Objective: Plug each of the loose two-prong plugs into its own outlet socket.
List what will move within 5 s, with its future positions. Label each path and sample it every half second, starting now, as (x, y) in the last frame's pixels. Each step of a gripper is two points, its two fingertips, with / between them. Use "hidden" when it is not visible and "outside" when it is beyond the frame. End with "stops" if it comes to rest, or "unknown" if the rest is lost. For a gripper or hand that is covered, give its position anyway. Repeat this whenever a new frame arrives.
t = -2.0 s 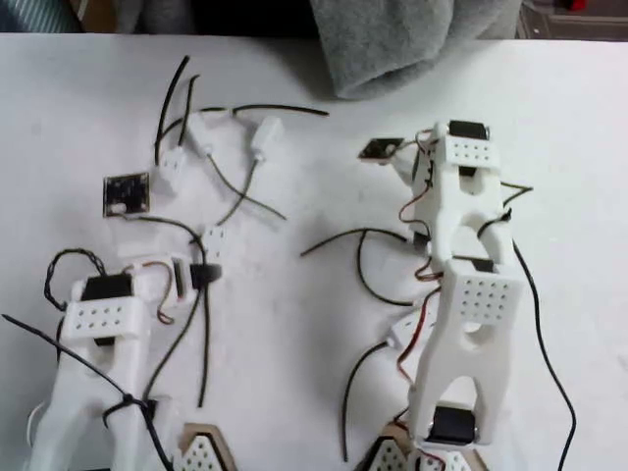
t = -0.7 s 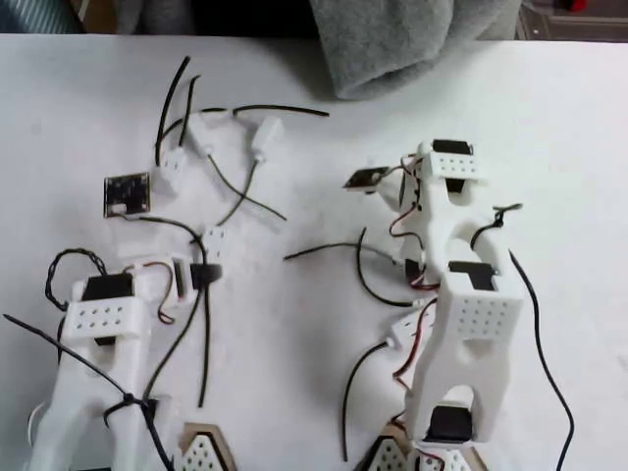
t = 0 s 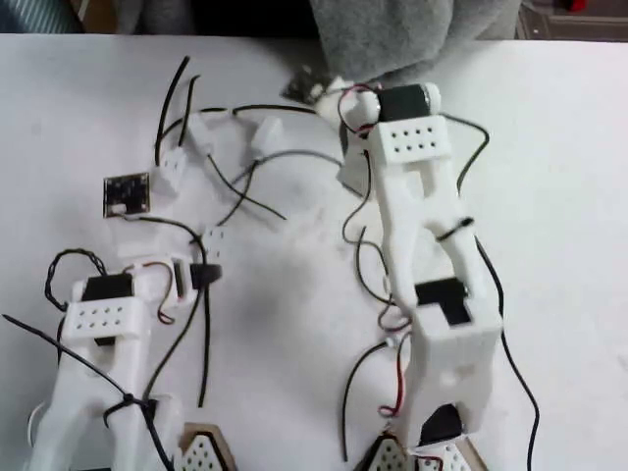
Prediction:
white two-prong plug with black cord: (357, 173) (381, 106) (417, 167) (422, 196) (402, 186) (394, 199) (371, 209) (368, 203) (356, 206) (332, 218) (301, 217)
left gripper: (186, 272)/(222, 272) (207, 282)/(242, 287) (253, 280)/(291, 292) (297, 271)/(340, 288) (321, 231)/(378, 258) (327, 192)/(393, 229) (292, 160)/(358, 180) (263, 158)/(329, 166) (259, 164)/(323, 173) (253, 153)/(318, 163) (179, 175)/(239, 174)
right gripper: (351, 180)/(364, 163) (373, 110)/(394, 101) (403, 162)/(427, 154) (406, 185)/(430, 178) (388, 175)/(409, 171) (380, 189)/(403, 188) (358, 203)/(380, 199) (356, 196)/(376, 190) (342, 199)/(362, 192) (318, 212)/(337, 205) (287, 211)/(305, 202)

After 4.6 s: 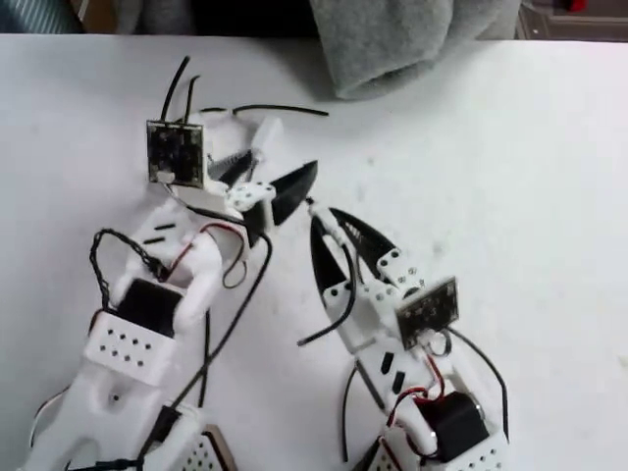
white two-prong plug with black cord: (327, 220) (295, 216) (263, 213) (218, 233) (211, 237) (207, 245) (206, 247) (208, 247) (209, 249) (207, 255) (205, 267)
white outlet socket with black cord: hidden hidden (214, 247) (214, 247) (214, 247) (214, 247) (214, 247) (215, 246) (215, 249) (212, 262) (206, 279)
left gripper: (252, 151)/(317, 161) (160, 181)/(219, 177) (68, 211)/(122, 193) (49, 240)/(93, 221) (49, 243)/(92, 226) stops
right gripper: (313, 215)/(332, 207) (280, 210)/(298, 200) (247, 204)/(265, 194) (212, 236)/(228, 222) (207, 242)/(222, 228) (204, 251)/(218, 236) (203, 253)/(218, 238) (205, 253)/(219, 238) (205, 255)/(220, 240) (203, 261)/(217, 246) (200, 273)/(215, 258)

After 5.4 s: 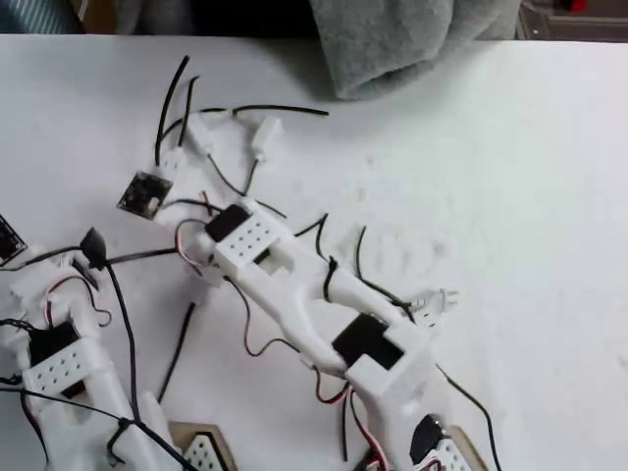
white two-prong plug with black cord: (203, 267) (206, 271) (208, 274) (210, 273) (214, 270) (213, 246) (210, 216) (198, 185) (192, 168) (203, 172) (220, 184)
white outlet socket with black cord: (204, 278) (203, 280) (203, 280) (201, 283) (195, 292) (193, 267) (192, 234) (180, 202) (174, 180) (182, 178) (192, 181)
white outlet socket with short black cord: (173, 168) (173, 168) (173, 168) (173, 168) (173, 168) hidden hidden hidden hidden (147, 173) (150, 173)
white two-prong plug with black cord: (158, 180) (158, 180) hidden (158, 180) (158, 180) hidden hidden hidden hidden hidden (126, 189)
left gripper: (49, 244)/(93, 228) (50, 245)/(94, 229) (79, 256)/(122, 241) (139, 276)/(180, 269) (185, 289)/(226, 298) (191, 265)/(227, 278) (187, 232)/(216, 245) (175, 191)/(198, 199) (158, 158)/(184, 158) (125, 147)/(166, 141) (63, 161)/(111, 158)
right gripper: (198, 274)/(213, 259) (202, 271)/(231, 232) (258, 265)/(305, 194) (350, 279)/(402, 212) (383, 306)/(432, 256) (390, 312)/(438, 266) (390, 313)/(438, 267) (390, 313)/(438, 267) (390, 313)/(438, 267) (391, 310)/(441, 264) (396, 300)/(454, 253)

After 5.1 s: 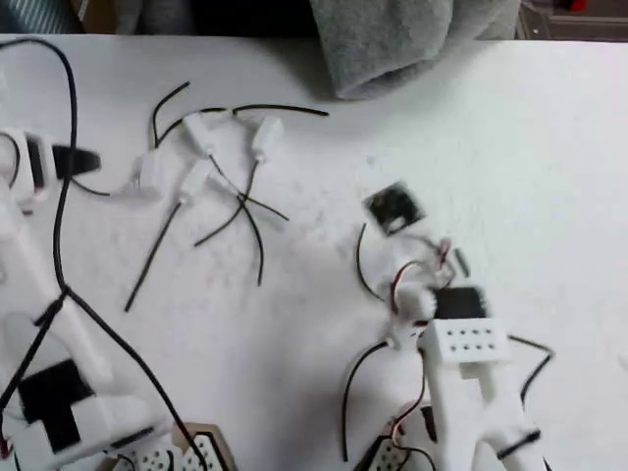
white outlet socket with curved black cord: (414, 330) (414, 330) (414, 330) (414, 330) (414, 330) (414, 330) (414, 330) (414, 330) (406, 319) (332, 241) (287, 217)
left gripper: (51, 164)/(100, 161) (87, 219)/(135, 236) (138, 259)/(180, 288) (251, 290)/(282, 329) (338, 333)/(356, 374) (376, 310)/(391, 350) (413, 332)/(429, 371) (416, 320)/(430, 356) (415, 307)/(427, 335) (333, 232)/(349, 255) (284, 212)/(303, 233)
right gripper: (397, 298)/(456, 251) (416, 280)/(491, 256) (419, 284)/(495, 274) (514, 275)/(609, 292) outside outside outside outside outside outside outside

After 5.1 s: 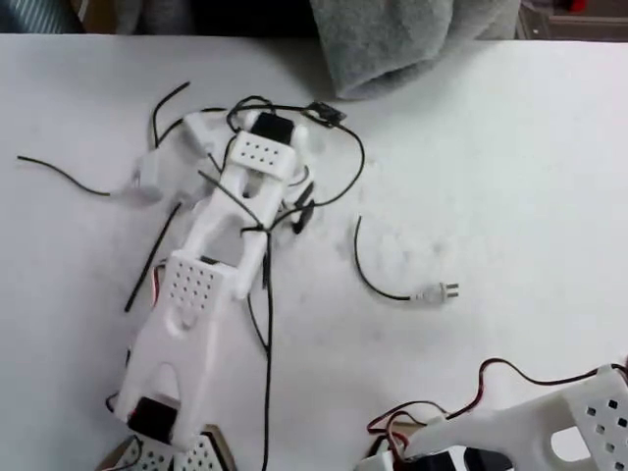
white outlet socket with curved black cord: (280, 216) (269, 251) (261, 278) (263, 278) hidden hidden (263, 278) stops
left gripper: (277, 212)/(296, 232) (267, 242)/(287, 263) (259, 266)/(282, 290) (263, 256)/(296, 291) (334, 260)/(360, 296) (391, 278)/(413, 316) (422, 290)/(440, 332) (430, 291)/(444, 330) (427, 287)/(438, 317) (428, 287)/(439, 317) (432, 293)/(437, 309)

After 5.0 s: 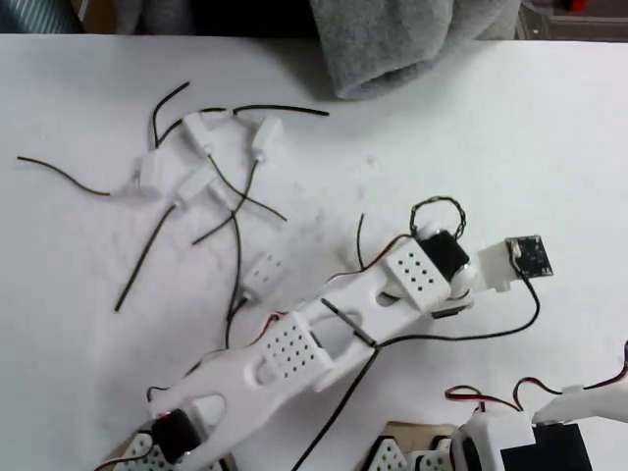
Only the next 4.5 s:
white two-prong plug with curved black cord: hidden hidden hidden hidden (272, 95) (231, 166) hidden hidden hidden hidden
left gripper: (432, 293)/(437, 309) (424, 268)/(430, 282) (409, 228)/(417, 239) (387, 122)/(402, 130) (255, 101)/(279, 111) (216, 173)/(240, 181) (221, 189)/(245, 200) (227, 202)/(249, 217) (232, 205)/(255, 220) (235, 207)/(259, 223)
right gripper: outside outside outside outside outside (499, 138)/(608, 143) (347, 191)/(429, 166) (225, 232)/(284, 184) (223, 230)/(276, 184) (221, 228)/(270, 184)

